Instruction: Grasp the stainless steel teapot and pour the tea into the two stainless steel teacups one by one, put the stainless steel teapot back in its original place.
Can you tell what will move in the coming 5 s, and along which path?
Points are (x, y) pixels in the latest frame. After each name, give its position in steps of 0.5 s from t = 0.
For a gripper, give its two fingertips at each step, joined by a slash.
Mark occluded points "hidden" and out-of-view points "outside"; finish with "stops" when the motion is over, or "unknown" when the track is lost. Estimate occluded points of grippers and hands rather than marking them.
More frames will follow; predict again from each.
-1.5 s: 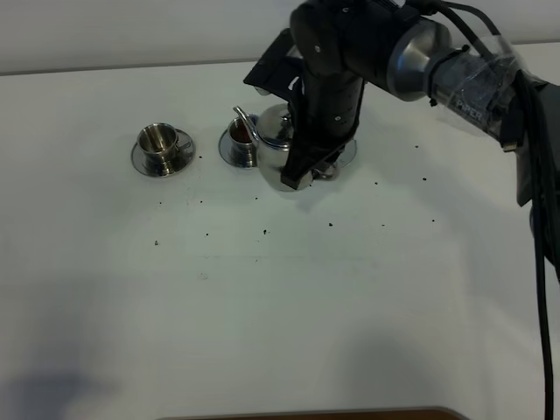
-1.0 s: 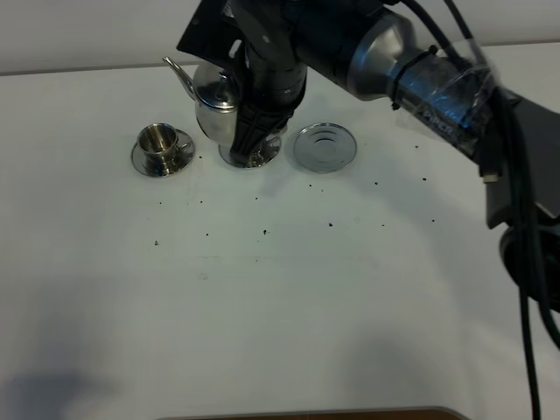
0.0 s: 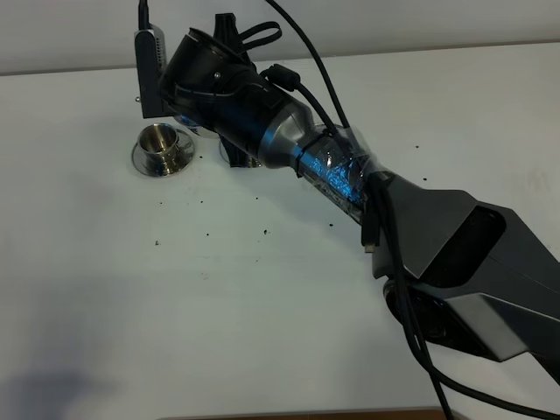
stainless steel teapot: (198, 101) (204, 102) (210, 104) (211, 103) (209, 102) (206, 100) (202, 96) (200, 96) (199, 97) (199, 93) (202, 89)
black robot gripper: (238, 108)/(242, 98) (243, 101)/(245, 90) (248, 93)/(249, 82) (246, 87)/(248, 78) (244, 85)/(246, 76) (240, 82)/(243, 72) (236, 78)/(239, 69) (233, 77)/(236, 68) (229, 75)/(232, 66) (226, 67)/(230, 58) (229, 60)/(233, 52)

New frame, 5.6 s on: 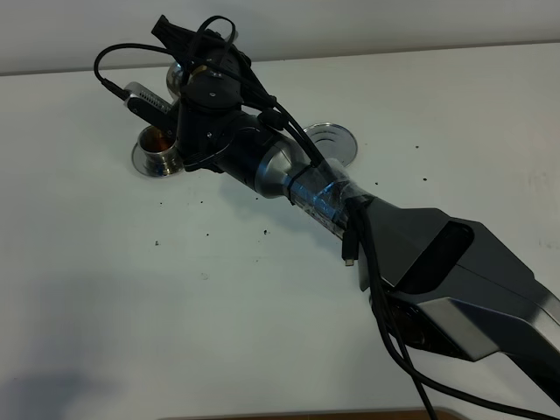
stainless steel teapot: (199, 85) (198, 84) (198, 83) (200, 85) (204, 92) (208, 94) (195, 85) (173, 98) (174, 155) (183, 153) (266, 127)
black robot gripper: (223, 53)/(227, 45) (223, 52)/(226, 43) (222, 51)/(226, 42) (225, 54)/(228, 45) (233, 66)/(237, 58) (245, 79)/(247, 70) (238, 88)/(241, 78) (213, 116)/(218, 105) (206, 180)/(213, 170) (212, 180)/(219, 170) (292, 157)/(300, 148)

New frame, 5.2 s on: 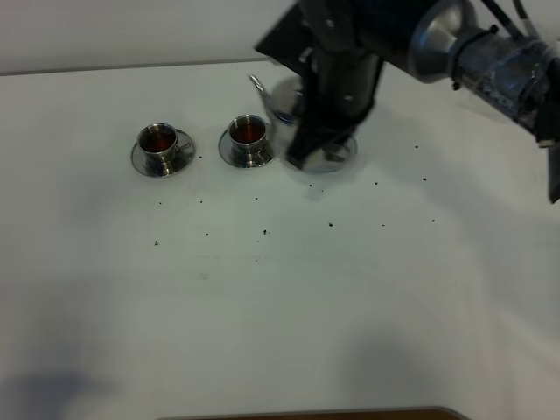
stainless steel teapot: (302, 119) (327, 106) (326, 116) (326, 124) stops
black robot gripper: (326, 150)/(335, 141) (350, 139)/(359, 131) (348, 147)/(357, 139) (348, 154)/(356, 146) (347, 156)/(356, 148) (345, 161)/(368, 151) (376, 165)/(399, 146) (459, 247)/(483, 231) (530, 384)/(548, 373) (558, 418)/(558, 418) outside

